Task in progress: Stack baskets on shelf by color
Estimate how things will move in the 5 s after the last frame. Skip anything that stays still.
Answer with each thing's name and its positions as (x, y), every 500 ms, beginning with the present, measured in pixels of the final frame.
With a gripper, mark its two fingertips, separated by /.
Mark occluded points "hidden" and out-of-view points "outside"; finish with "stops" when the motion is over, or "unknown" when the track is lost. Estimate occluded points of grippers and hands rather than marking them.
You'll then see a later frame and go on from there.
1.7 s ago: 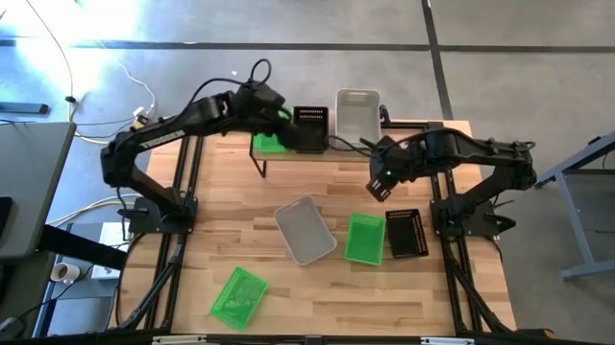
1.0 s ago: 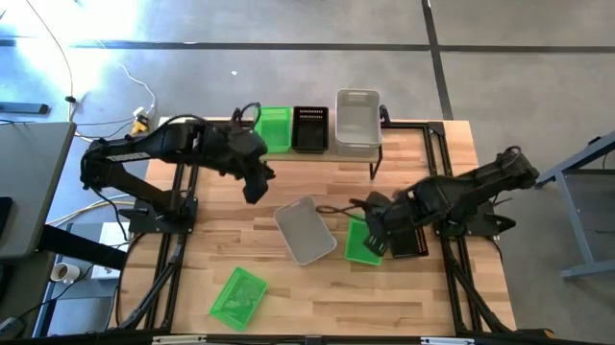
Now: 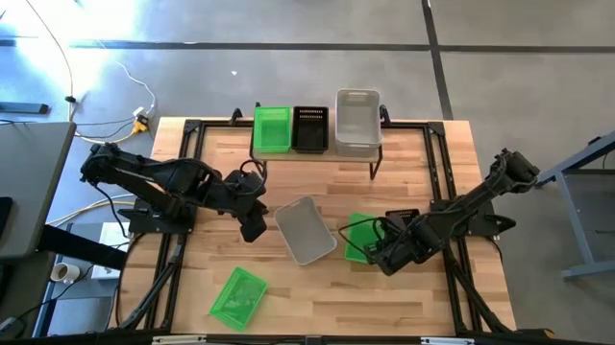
green plastic basket: (365, 239) (365, 239) (365, 239) (362, 241) (347, 230) (330, 218) (320, 214) (310, 211) (304, 211) (302, 211) (298, 201)
robot's left gripper: (266, 208)/(267, 212) (266, 208)/(267, 211) (266, 208)/(267, 212) (264, 213)/(266, 219) (270, 219)/(272, 229) (297, 232)/(296, 244) (303, 231)/(302, 242) (304, 235)/(303, 245) (302, 228)/(301, 238) (300, 232)/(300, 235) (298, 236)/(298, 236)
robot's right gripper: (379, 250)/(385, 248) (379, 246)/(386, 246) (378, 238)/(381, 238) (375, 235)/(375, 235) (366, 220)/(366, 220) (347, 210)/(347, 210) (334, 205)/(334, 205) (329, 202)/(329, 202) (319, 203)/(319, 203) (318, 205)/(318, 205) (316, 210)/(322, 207)

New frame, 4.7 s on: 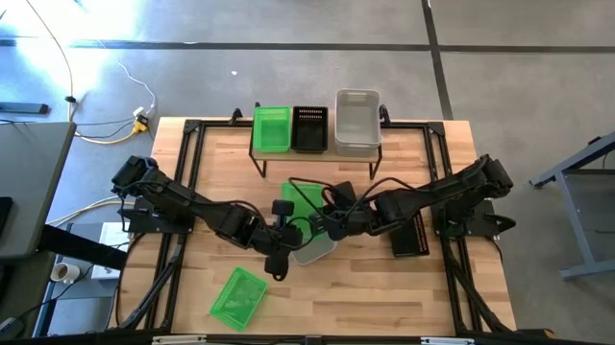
green plastic basket: (302, 212) (296, 195) (290, 177) (280, 152) (269, 120) (270, 120) (272, 122) stops
robot's left gripper: (300, 235)/(300, 236) (293, 234)/(293, 235) (288, 214)/(288, 214) (273, 162)/(273, 162) (263, 142)/(263, 142) (267, 138)/(267, 138) (268, 139)/(268, 139) (270, 139)/(270, 142) (265, 139)/(265, 146) (265, 131)/(266, 137) (269, 145)/(270, 151)
robot's right gripper: (318, 209)/(318, 209) (317, 209)/(325, 205) (329, 197)/(336, 191) (335, 184)/(342, 177) (340, 176)/(347, 168) (346, 168)/(353, 160) (353, 163)/(359, 155) (353, 167)/(359, 159) (352, 173)/(357, 164) (352, 173)/(357, 165) (377, 212)/(381, 203)

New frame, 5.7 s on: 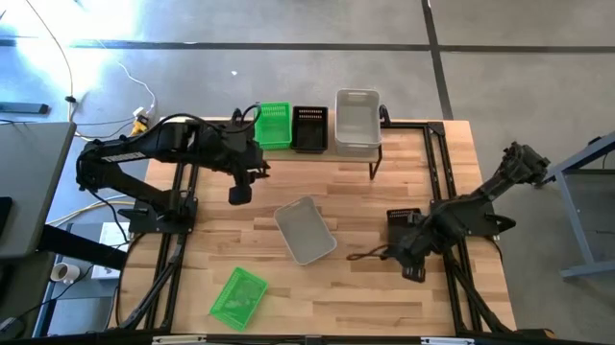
black plastic basket: (407, 233) (407, 233) (407, 233) (407, 234) (396, 237) (371, 225) (347, 195) (330, 149) (330, 89) (318, 104) (312, 113)
robot's left gripper: (269, 169)/(269, 176) (269, 171)/(269, 178) (270, 171)/(270, 178) (270, 167)/(270, 174) (270, 167)/(270, 174) (270, 167)/(270, 174) (267, 155)/(268, 161) (265, 145)/(266, 151) stops
robot's right gripper: (403, 259)/(405, 249) (413, 263)/(414, 253) (411, 258)/(413, 248) (415, 257)/(416, 250) (396, 263)/(396, 263) (371, 251)/(371, 251) (353, 227)/(353, 227) (341, 181)/(341, 181) (335, 125)/(335, 125) (324, 129)/(324, 129) (319, 138)/(319, 138)

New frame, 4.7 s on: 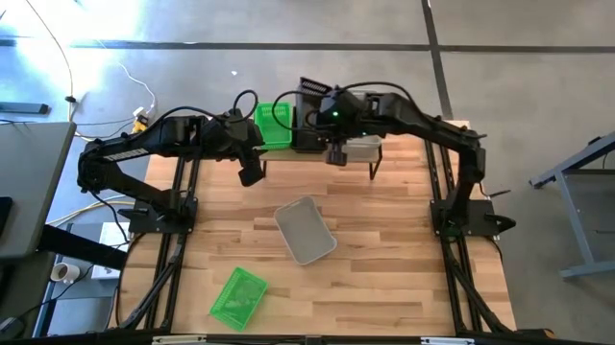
black plastic basket: (313, 109) (312, 115) (313, 119) (314, 122) (312, 126) stops
robot's left gripper: (264, 144)/(266, 150) (264, 144)/(266, 150) (264, 145)/(266, 150) (264, 145)/(266, 151) (264, 145)/(266, 151) (264, 147)/(266, 152) (257, 155)/(259, 161) (257, 156)/(259, 162) (255, 165)/(257, 171) (249, 204)/(249, 210) (230, 250)/(229, 257)
robot's right gripper: (322, 134)/(322, 134) (318, 141)/(318, 141) (320, 143)/(320, 143) (323, 143)/(323, 143) (322, 144)/(322, 139) (318, 139)/(318, 132) (317, 141)/(318, 135) (317, 145)/(318, 139) (319, 150)/(320, 144) (320, 173)/(322, 167) (317, 191)/(320, 185)

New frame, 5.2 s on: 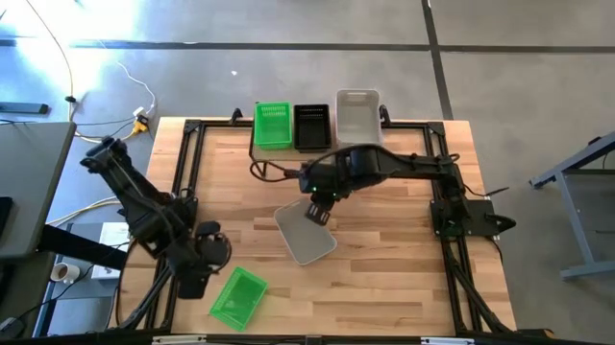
green plastic basket: (238, 299) (238, 299) (238, 299) (238, 299) (239, 298) (241, 287) (247, 253) (252, 199) (254, 145) (256, 118) (263, 118)
robot's left gripper: (220, 266)/(219, 272) (214, 287)/(212, 295) (220, 305)/(215, 316) (222, 315)/(217, 325) (223, 313)/(219, 321) (222, 312)/(222, 312) (229, 279)/(229, 279) (241, 222)/(241, 222) (247, 170)/(247, 170) (251, 138)/(251, 138) (261, 136)/(261, 136)
robot's right gripper: (317, 197)/(320, 191) (317, 201)/(320, 195) (316, 201)/(320, 195) (316, 201)/(320, 195) (317, 204)/(320, 198) (320, 213)/(324, 206) (328, 225)/(330, 218) (329, 231)/(331, 223) (326, 214)/(328, 207) (324, 198)/(327, 192) (324, 192)/(327, 186)

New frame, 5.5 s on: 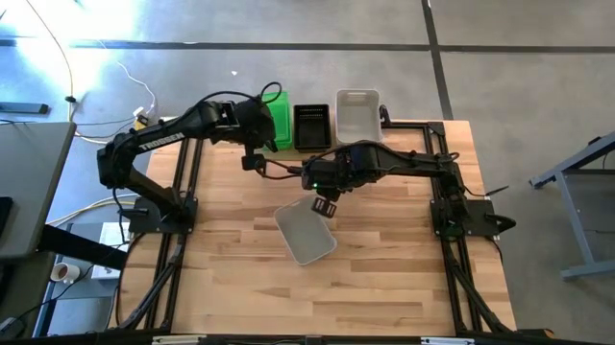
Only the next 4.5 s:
robot's left gripper: (263, 139)/(263, 139) (264, 139)/(264, 140) (262, 134)/(262, 142) (259, 146)/(260, 154) (251, 177)/(250, 185) (245, 198)/(244, 206) stops
robot's right gripper: (324, 187)/(327, 180) (324, 186)/(327, 180) (322, 188)/(325, 181) (323, 213)/(325, 206) (325, 237)/(326, 230) (323, 259)/(322, 252) (320, 264)/(317, 256) (319, 262)/(316, 255) (318, 262)/(316, 255) (320, 262)/(320, 261)

